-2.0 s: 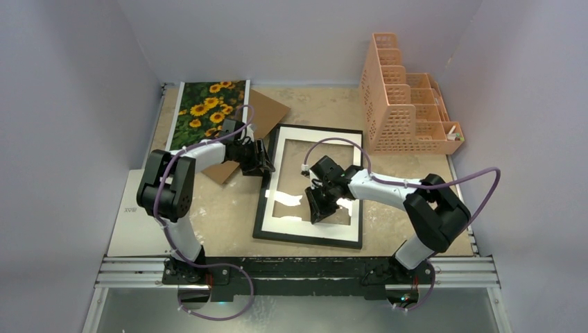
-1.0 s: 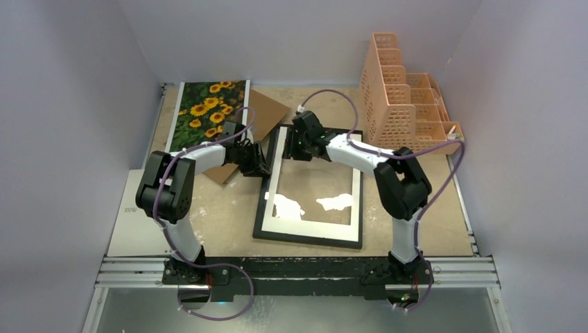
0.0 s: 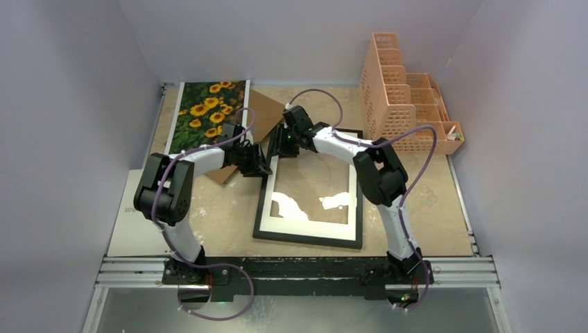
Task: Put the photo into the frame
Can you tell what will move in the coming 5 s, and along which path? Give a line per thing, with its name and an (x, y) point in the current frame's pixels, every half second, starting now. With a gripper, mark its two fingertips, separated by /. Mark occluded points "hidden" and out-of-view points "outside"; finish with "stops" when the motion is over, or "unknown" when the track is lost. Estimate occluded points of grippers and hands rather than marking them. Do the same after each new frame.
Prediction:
robot's left gripper: (264, 174)/(272, 171) (264, 172)/(274, 169) (263, 173)/(274, 169) (263, 173)/(274, 169) (263, 172)/(273, 169) (263, 173)/(272, 170) (263, 174)/(272, 171) (262, 174)/(272, 171) (250, 161)/(262, 158) (219, 141)/(233, 136) (207, 142)/(214, 138)
robot's right gripper: (270, 155)/(277, 156) (280, 147)/(290, 148) (323, 129)/(333, 131) (322, 131)/(331, 133) (321, 133)/(329, 135) (291, 121)/(299, 122) (295, 131)/(302, 132) (291, 127)/(299, 128) (284, 121)/(293, 123) (246, 142)/(253, 144) (239, 149)/(245, 151)

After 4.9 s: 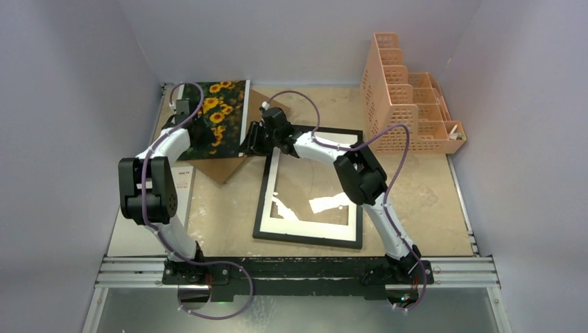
sunflower photo: (210, 118) (210, 118) (211, 118) (211, 119) (211, 119) (211, 119) (212, 120) (211, 118) (210, 118) (219, 122) (239, 126)
robot's left gripper: (207, 145)/(214, 140) (209, 130)/(217, 126) (209, 145)/(215, 142) (209, 146)/(215, 142) (210, 147)/(215, 143) (210, 153)/(217, 149) (209, 156)/(217, 150) (208, 157)/(217, 152) (208, 157)/(217, 152) (206, 156)/(216, 150) (204, 150)/(215, 144)
robot's right gripper: (239, 150)/(246, 152) (241, 150)/(247, 152) (238, 152)/(244, 154) (236, 153)/(241, 156) (242, 155)/(244, 156) (246, 156)/(246, 156) (246, 152)/(249, 153) (240, 156)/(243, 157) (239, 156)/(240, 157) (245, 156)/(245, 156) (268, 155)/(268, 155)

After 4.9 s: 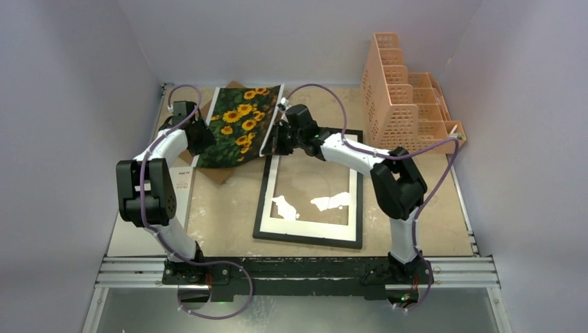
sunflower photo: (239, 125) (243, 134) (243, 134) (243, 134) (240, 133) (259, 116) (275, 102) (277, 104) (279, 106) (281, 108) (273, 102)
robot's left gripper: (204, 150)/(214, 143) (204, 153)/(215, 147) (207, 154)/(217, 148) (212, 158)/(220, 153) (212, 159)/(221, 154) (195, 133)/(213, 123) (207, 128)/(223, 116) (233, 141)/(237, 121) (253, 132)/(250, 112) (257, 124)/(254, 111) (255, 117)/(255, 116)
robot's right gripper: (263, 151)/(263, 151) (283, 163)/(291, 164) (281, 164)/(289, 166) (275, 167)/(281, 168) (274, 165)/(274, 165) (269, 124)/(269, 124) (275, 101)/(275, 101) (275, 102)/(275, 102) (276, 110)/(276, 110) (275, 113)/(275, 113) (277, 116)/(280, 118)

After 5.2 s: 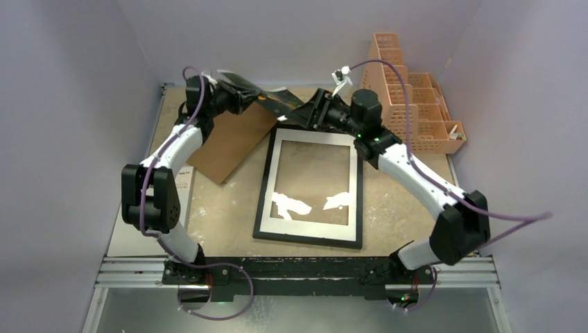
sunflower photo: (265, 97) (265, 91) (266, 86) (266, 81) (266, 79) (265, 77) (283, 97) (279, 117) (291, 165) (302, 176) (305, 178)
robot's left gripper: (259, 93)/(259, 92) (263, 88)/(264, 87) (258, 69)/(258, 68) (257, 67)/(257, 66) (257, 66)/(257, 65) (254, 66)/(255, 58) (214, 47)/(228, 38) (189, 59)/(211, 49) (211, 115)/(230, 104) (225, 138)/(242, 128) (248, 153)/(263, 145)
robot's right gripper: (287, 114)/(297, 115) (311, 105)/(330, 96) (304, 126)/(323, 108) (309, 113)/(327, 100) (308, 107)/(316, 101) (307, 103)/(307, 103) (304, 96)/(304, 96) (294, 91)/(294, 91) (311, 155)/(311, 155) (331, 167)/(331, 167) (338, 174)/(338, 174)

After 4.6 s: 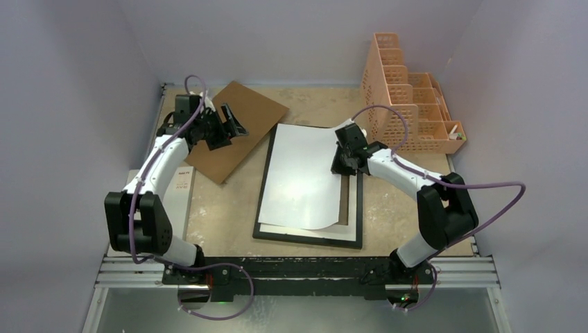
robot's left gripper: (232, 141)/(247, 132) (250, 156)/(265, 148) (253, 161)/(268, 154) (253, 163)/(268, 156) (252, 164)/(267, 157) (245, 151)/(262, 146) (221, 127)/(240, 122) (212, 126)/(231, 117) (208, 131)/(228, 122) (202, 140)/(222, 131) (204, 142)/(224, 133)
robot's right gripper: (334, 171)/(334, 171) (338, 174)/(338, 174) (334, 176)/(334, 176) (331, 175)/(341, 177) (341, 174)/(360, 177) (328, 151)/(346, 155) (279, 119)/(290, 125) (245, 134)/(253, 140) (248, 143)/(256, 149) (249, 146)/(257, 153) (242, 144)/(249, 151)

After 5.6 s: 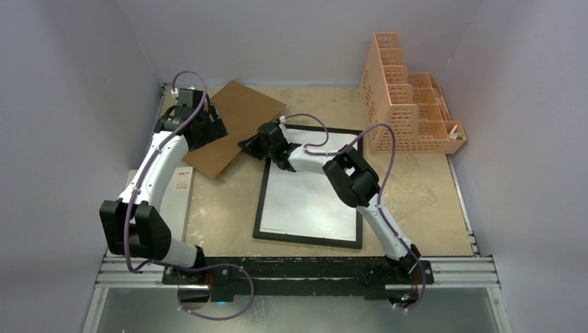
brown backing board: (224, 127) (237, 113) (256, 98) (271, 83) (279, 73) (279, 77) (281, 75) (284, 83) (313, 102) (338, 118) (339, 120)
robot's left gripper: (203, 143)/(224, 134) (200, 121)/(221, 112) (202, 122)/(223, 112) (220, 103)/(233, 93) (234, 81)/(237, 75) (232, 72)/(231, 71) (230, 70)/(230, 69) (235, 80)/(235, 75) (235, 128)/(247, 120) (262, 173)/(271, 171) (262, 181)/(268, 181)
robot's right gripper: (242, 144)/(242, 144) (247, 114)/(247, 114) (275, 107)/(275, 107) (305, 91)/(305, 91) (317, 93)/(317, 93) (324, 93)/(325, 94) (321, 80)/(322, 81) (320, 84)/(320, 84) (344, 99)/(344, 99) (360, 112)/(360, 112) (360, 113)/(360, 113)

